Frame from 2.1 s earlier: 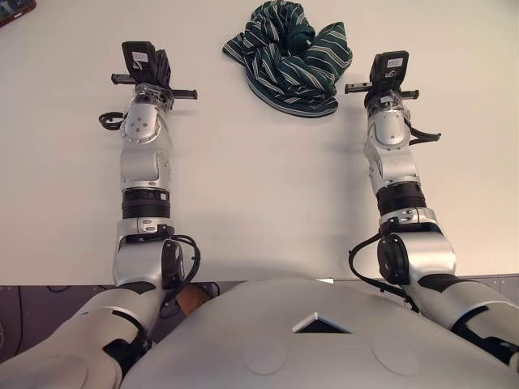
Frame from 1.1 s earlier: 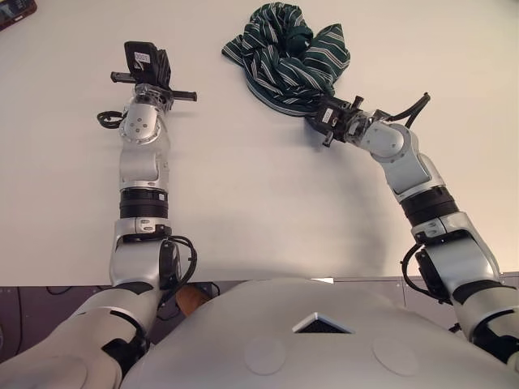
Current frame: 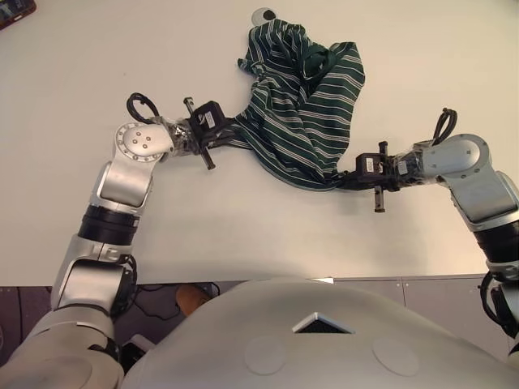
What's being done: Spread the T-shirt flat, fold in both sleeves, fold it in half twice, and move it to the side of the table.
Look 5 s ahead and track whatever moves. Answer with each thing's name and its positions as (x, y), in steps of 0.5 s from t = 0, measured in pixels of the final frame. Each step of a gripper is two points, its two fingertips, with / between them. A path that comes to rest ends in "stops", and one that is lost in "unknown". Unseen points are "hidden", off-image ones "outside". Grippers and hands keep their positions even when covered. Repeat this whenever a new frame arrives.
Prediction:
green striped T-shirt: (302, 107) (300, 109) (299, 108) (295, 62) (291, 16) (272, 9) (249, 27) (270, 94) (281, 131) (287, 159) (291, 176)
left gripper: (246, 122)/(251, 147) (233, 126)/(235, 138) (231, 142)/(231, 146) outside outside outside outside (157, 76)/(155, 83) (174, 80)/(177, 89) (196, 84)/(204, 95) (217, 106)/(223, 116)
right gripper: (334, 186)/(334, 179) (333, 187)/(333, 181) (327, 172)/(327, 166) outside outside outside outside (391, 124)/(397, 108) (353, 108)/(360, 95) (305, 88)/(314, 78) (305, 111)/(311, 104)

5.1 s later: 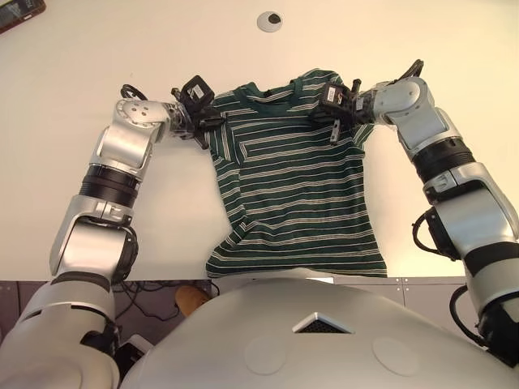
green striped T-shirt: (292, 178) (301, 139) (298, 138) (290, 138) (282, 137) (273, 137) stops
left gripper: (221, 112)/(226, 121) (177, 0)/(185, 2) (263, 94)/(275, 105) (234, 99)/(243, 108) (205, 104)/(212, 111) (176, 109)/(180, 113) (188, 91)/(193, 95) (197, 86)/(201, 92) (184, 85)/(187, 92) (200, 74)/(205, 79) (230, 70)/(238, 78)
right gripper: (307, 118)/(312, 111) (329, 74)/(334, 69) (322, 77)/(327, 71) (321, 80)/(325, 75) (319, 84)/(324, 78) (318, 88)/(322, 81) (316, 88)/(320, 81) (315, 88)/(319, 81) (314, 88)/(318, 81) (313, 88)/(317, 81) (322, 67)/(331, 60)

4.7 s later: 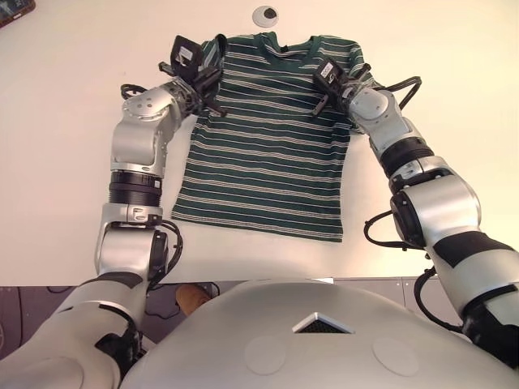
green striped T-shirt: (270, 135) (272, 136) (272, 136) (280, 132) (281, 132) (280, 133) (279, 135) (277, 136) (272, 138) stops
left gripper: (217, 67)/(222, 72) (238, 72)/(248, 82) (178, 31)/(191, 36) (201, 95)/(206, 98) (230, 137)/(234, 142) (217, 158)/(219, 168) (203, 180)/(204, 194) (190, 186)/(189, 203) (175, 169)/(176, 186) (177, 175)/(177, 192) (191, 188)/(189, 197)
right gripper: (313, 88)/(317, 81) (328, 53)/(340, 45) (371, 102)/(377, 96) (388, 75)/(391, 69) (333, 70)/(336, 64) (346, 127)/(346, 118) (358, 183)/(356, 172) (355, 218)/(351, 205) (329, 218)/(323, 206) (350, 219)/(344, 208) (339, 226)/(334, 213)

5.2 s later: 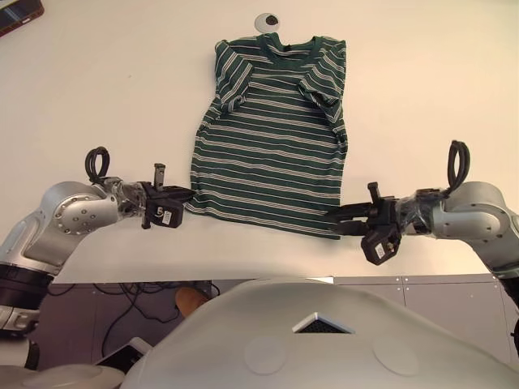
green striped T-shirt: (272, 138) (272, 138) (272, 138) (276, 138) (273, 138) (273, 138) (274, 138) (279, 141) (286, 130) (286, 96) (284, 99)
left gripper: (196, 192)/(194, 198) (200, 190)/(197, 196) (203, 187)/(202, 193) (206, 187)/(204, 192) (208, 189)/(206, 195) (211, 189)/(210, 194) (214, 189)/(212, 194) (217, 196)/(216, 201) (213, 134)/(214, 140) (198, 28)/(202, 35) (197, 39)/(200, 45)
right gripper: (328, 229)/(324, 215) (353, 223)/(348, 211) (325, 213)/(323, 198) (337, 198)/(336, 180) (355, 189)/(355, 171) (335, 194)/(335, 179) (322, 200)/(320, 187) (329, 213)/(327, 208) (359, 160)/(359, 153) (361, 66)/(364, 57) (353, 76)/(355, 66)

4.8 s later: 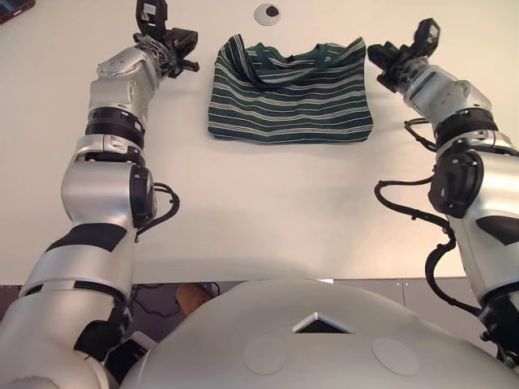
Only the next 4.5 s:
green striped T-shirt: (290, 96) (275, 104) (259, 113) (260, 114) (260, 115) (261, 115) (270, 129) (271, 122) (270, 110) (269, 103)
left gripper: (193, 32)/(198, 38) (203, 49)/(204, 55) (212, 65)/(211, 71) (205, 120)/(204, 132) (203, 167)/(203, 182) (217, 170)/(215, 178) (226, 163)/(225, 170) (203, 115)/(205, 120) (171, 57)/(177, 59) (152, 23)/(161, 22)
right gripper: (368, 57)/(371, 46) (329, 105)/(330, 96) (290, 153)/(289, 147) (306, 164)/(303, 153) (313, 170)/(309, 159) (303, 168)/(299, 162) (326, 164)/(324, 158) (302, 142)/(301, 135) (264, 115)/(264, 108) (242, 99)/(242, 92)

